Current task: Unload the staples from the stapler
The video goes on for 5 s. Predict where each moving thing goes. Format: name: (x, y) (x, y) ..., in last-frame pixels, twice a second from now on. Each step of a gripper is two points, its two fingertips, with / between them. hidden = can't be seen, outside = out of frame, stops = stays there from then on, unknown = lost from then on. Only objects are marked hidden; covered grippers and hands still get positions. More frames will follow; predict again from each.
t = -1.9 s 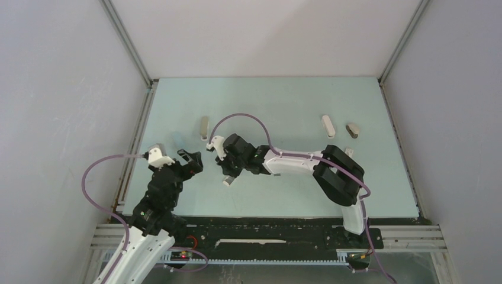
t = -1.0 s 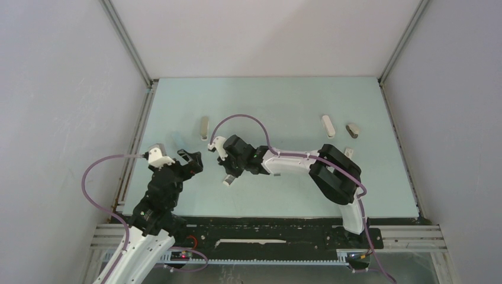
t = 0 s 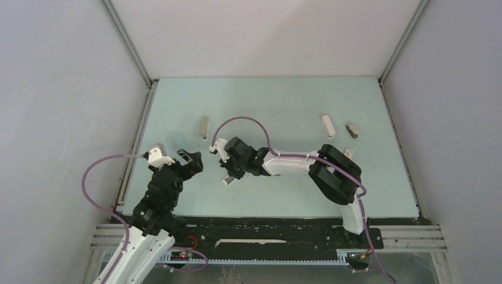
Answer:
robot's left gripper: (179, 161)/(198, 152) (179, 161)/(198, 152) (179, 161)/(198, 152) (179, 161)/(198, 152) (179, 160)/(198, 152) (178, 160)/(197, 152) (178, 160)/(197, 152) (178, 160)/(197, 152) (178, 160)/(197, 152) (178, 159)/(197, 151) (187, 152)/(204, 146)
robot's right gripper: (231, 172)/(231, 172) (229, 174)/(229, 174) (231, 172)/(231, 172) (229, 174)/(229, 174) (230, 173)/(230, 173) (230, 173)/(231, 172) (231, 174)/(231, 173) (232, 175)/(233, 173) (231, 175)/(233, 172) (227, 173)/(229, 169) (254, 168)/(256, 154)

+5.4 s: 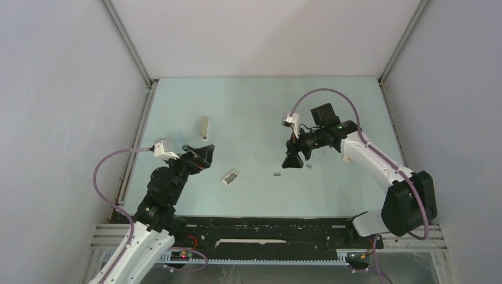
robot's left gripper: (197, 150)/(212, 145) (205, 148)/(220, 143) (213, 153)/(225, 147) (218, 156)/(229, 149) (220, 157)/(231, 149) (221, 158)/(232, 149) (222, 158)/(232, 149) (222, 158)/(233, 150) (222, 158)/(233, 150) (224, 159)/(234, 151) (227, 160)/(237, 152)

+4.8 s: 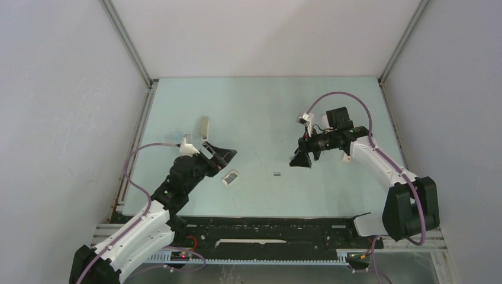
robot's left gripper: (225, 160)/(235, 151) (229, 162)/(239, 153) (231, 168)/(241, 157) (234, 169)/(245, 156) (236, 170)/(246, 159) (234, 170)/(242, 160) stops

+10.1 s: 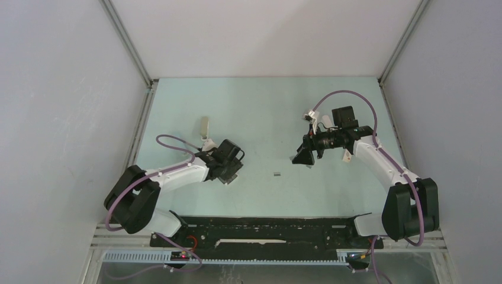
small grey staple strip: (309, 166) (309, 166) (309, 166) (309, 166) (309, 166) hidden (309, 166) (309, 166) (305, 165) (296, 153) (287, 141)
robot's left gripper: (231, 175)/(239, 166) (230, 176)/(239, 168) (232, 173)/(240, 166) (232, 170)/(241, 162) (224, 152)/(241, 147) (219, 153)/(235, 149) (219, 152)/(234, 148) (219, 151)/(233, 146) (236, 151)/(245, 148) (267, 153)/(272, 149) (278, 150)/(280, 145)
robot's right gripper: (293, 161)/(298, 151) (293, 161)/(298, 151) (293, 161)/(298, 151) (293, 161)/(298, 151) (295, 164)/(300, 153) (302, 168)/(309, 161) (306, 168)/(310, 163) (306, 167)/(308, 165) (304, 163)/(305, 162) (290, 151)/(291, 151) (286, 138)/(286, 138)

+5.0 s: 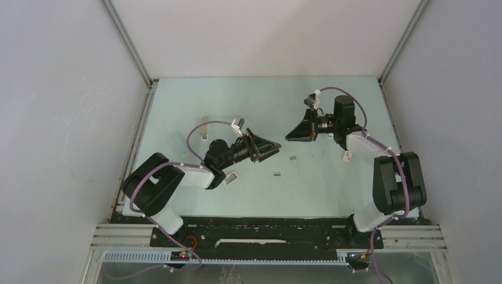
small grey staple strip: (286, 140) (284, 140) (283, 140) (283, 140) (283, 140) (283, 140) (282, 143) (281, 147) (266, 158) (244, 174) (233, 182)
robot's left gripper: (279, 149)/(280, 145) (283, 145)/(283, 141) (286, 143)/(286, 140) (287, 143)/(287, 142) (287, 143)/(287, 142) (287, 142)/(287, 142) (288, 144)/(288, 144) (284, 148)/(284, 147) (268, 159)/(269, 159) (239, 179)/(240, 179) (237, 183)/(238, 182)
robot's right gripper: (286, 137)/(286, 138) (283, 138)/(283, 139) (282, 139)/(282, 139) (283, 138)/(283, 139) (283, 138)/(283, 139) (283, 136)/(283, 139) (283, 136)/(283, 139) (290, 133)/(291, 136) (297, 140)/(298, 140) (298, 143)/(301, 142) (298, 145)/(300, 143)

